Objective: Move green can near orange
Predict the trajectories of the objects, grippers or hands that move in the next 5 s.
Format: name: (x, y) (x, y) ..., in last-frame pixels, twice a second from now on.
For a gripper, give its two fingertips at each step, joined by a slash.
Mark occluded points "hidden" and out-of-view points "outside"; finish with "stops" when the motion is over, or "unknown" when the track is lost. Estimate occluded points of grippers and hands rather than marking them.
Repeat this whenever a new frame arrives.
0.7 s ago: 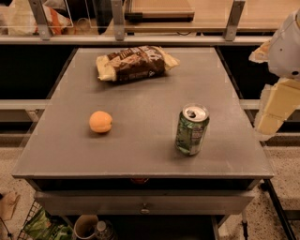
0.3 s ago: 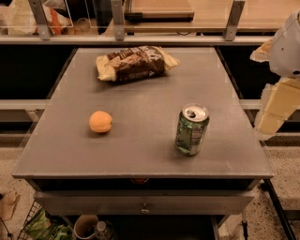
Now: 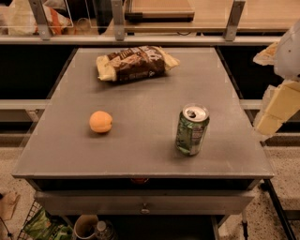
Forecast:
green can: (192, 130) (192, 130) (192, 130) (192, 130) (192, 130) (192, 130) (192, 130) (192, 130) (191, 127) (185, 119) (169, 108)
robot gripper: (258, 137)/(254, 60) (250, 139)/(259, 71) (241, 143)/(252, 78) (232, 146)/(243, 82) (223, 148)/(235, 84) (208, 152)/(223, 90) (195, 152)/(210, 94) (182, 151)/(197, 98) (174, 142)/(189, 101) (168, 125)/(181, 95) (154, 110)/(168, 84)

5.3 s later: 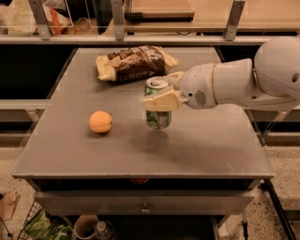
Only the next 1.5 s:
green can: (158, 103) (145, 97) (137, 99) (133, 105)
robot gripper: (142, 103)/(157, 80) (127, 96)/(144, 75) (120, 99)/(136, 77) (116, 106)/(131, 83)

